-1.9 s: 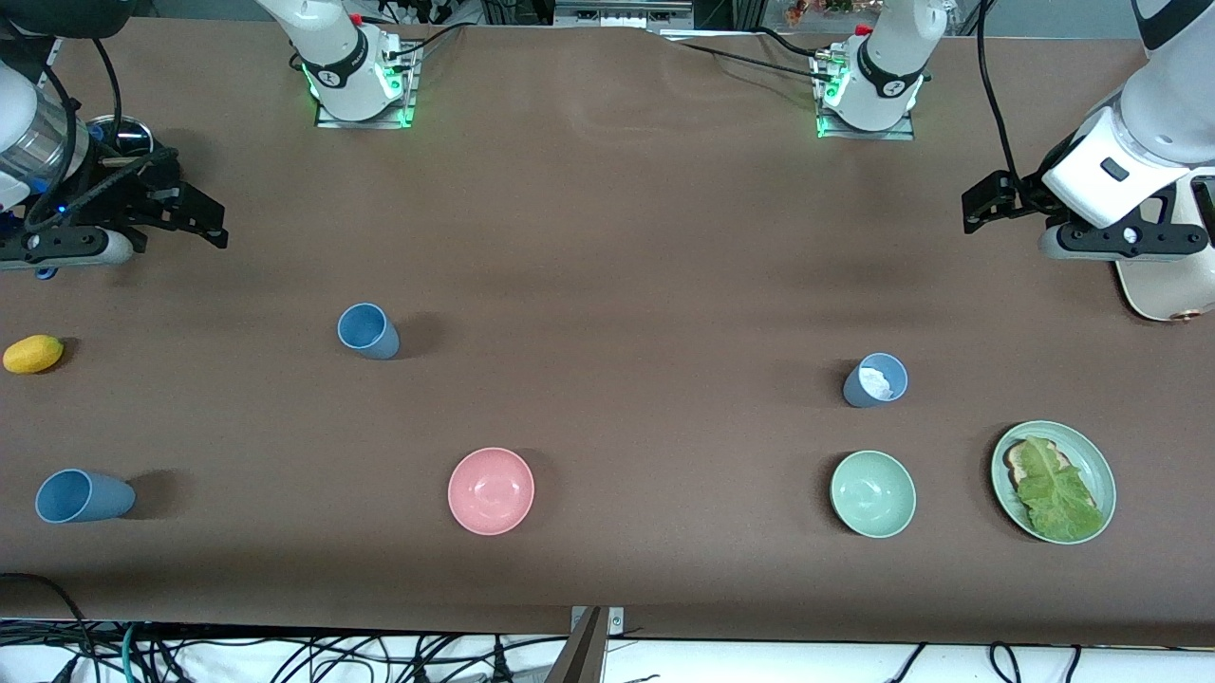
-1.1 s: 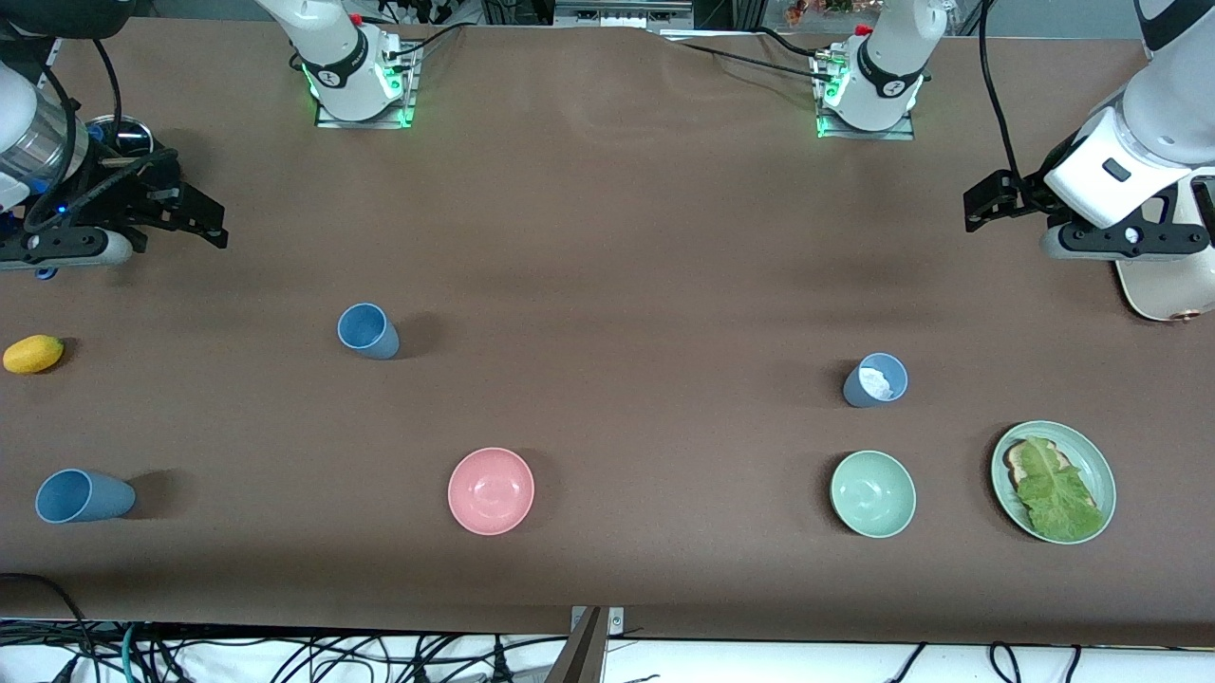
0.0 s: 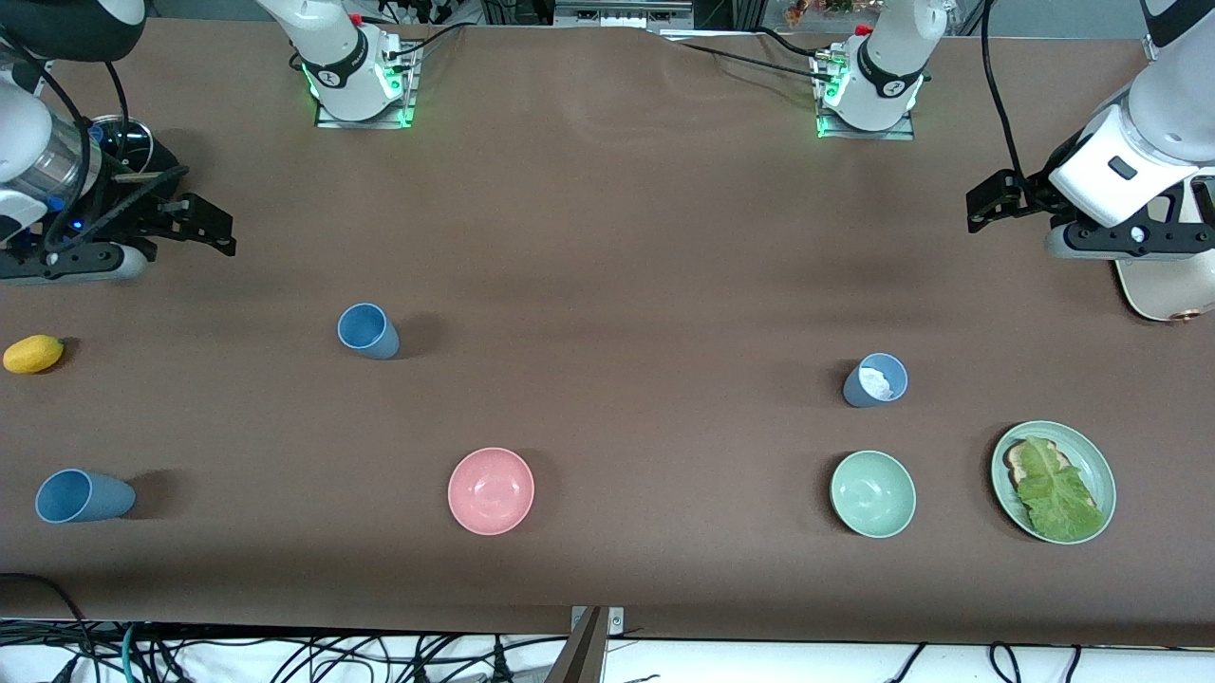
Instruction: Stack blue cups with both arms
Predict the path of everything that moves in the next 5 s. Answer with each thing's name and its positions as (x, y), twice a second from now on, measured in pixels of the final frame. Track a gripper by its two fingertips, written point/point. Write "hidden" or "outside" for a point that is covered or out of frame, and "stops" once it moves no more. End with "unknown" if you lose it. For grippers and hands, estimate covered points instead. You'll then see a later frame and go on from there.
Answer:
blue cup with white inside: (875, 379) (875, 379) (875, 379) (875, 379) (875, 379) (874, 377) (872, 375) (858, 374) (750, 340) (678, 315) (666, 315)
robot's left gripper: (973, 224)/(1050, 226) (970, 229)/(1045, 232) (967, 230)/(1042, 233) (960, 237)/(1034, 239) (926, 330)/(992, 333) (888, 381)/(941, 385) (879, 370)/(902, 371) (888, 377)/(889, 377) (769, 346)/(770, 346) (678, 297)/(678, 297) (680, 314)/(692, 314)
robot's right gripper: (157, 254)/(230, 249) (164, 263)/(235, 254) (166, 263)/(237, 254) (167, 262)/(238, 252) (177, 265)/(246, 254) (214, 274)/(278, 264) (253, 276)/(310, 267) (285, 301)/(337, 292) (312, 322)/(362, 313) (312, 326)/(362, 318) (303, 324)/(354, 315)

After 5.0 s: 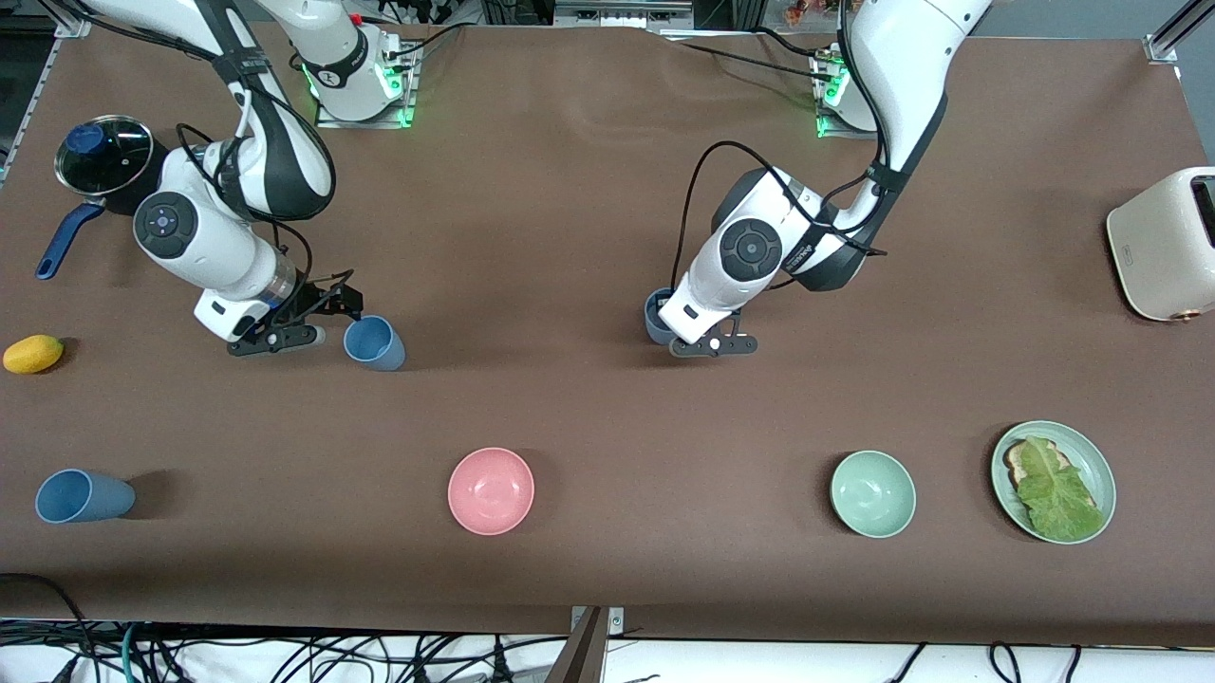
blue cup: (374, 343) (374, 343) (374, 343) (381, 336) (482, 326) (635, 288) (666, 291) (674, 296) stops
robot's left gripper: (680, 314)/(692, 313) (699, 297)/(754, 296) (876, 273)/(946, 282) (953, 239)/(1028, 251) (937, 227)/(1008, 240) stops
robot's right gripper: (303, 324)/(354, 315) (308, 339)/(357, 331) (336, 341)/(355, 339) (351, 338)/(354, 337) (444, 324)/(447, 324) (611, 274)/(614, 275) (635, 280)/(638, 281) (651, 280)/(653, 280) (648, 282)/(651, 283) (644, 283)/(646, 284) (635, 281)/(654, 286)

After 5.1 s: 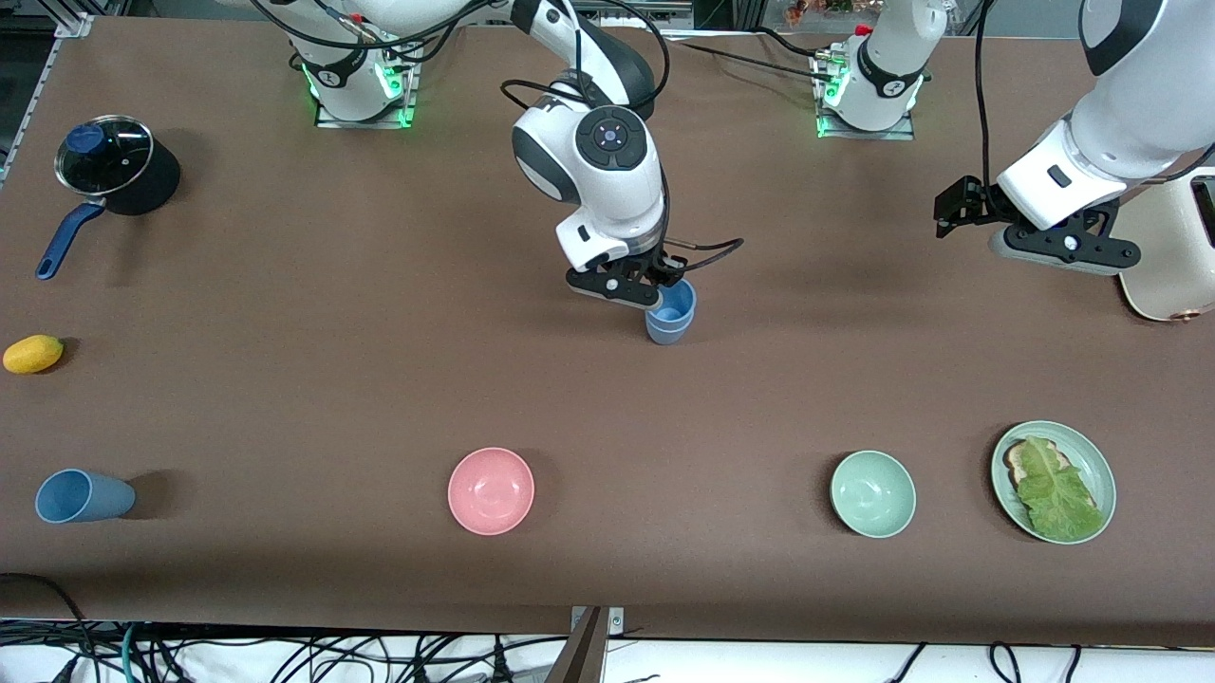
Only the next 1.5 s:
robot's right gripper: (632, 281)/(654, 287) (526, 321)/(584, 323) (325, 307)/(397, 303) (184, 260)/(259, 254)

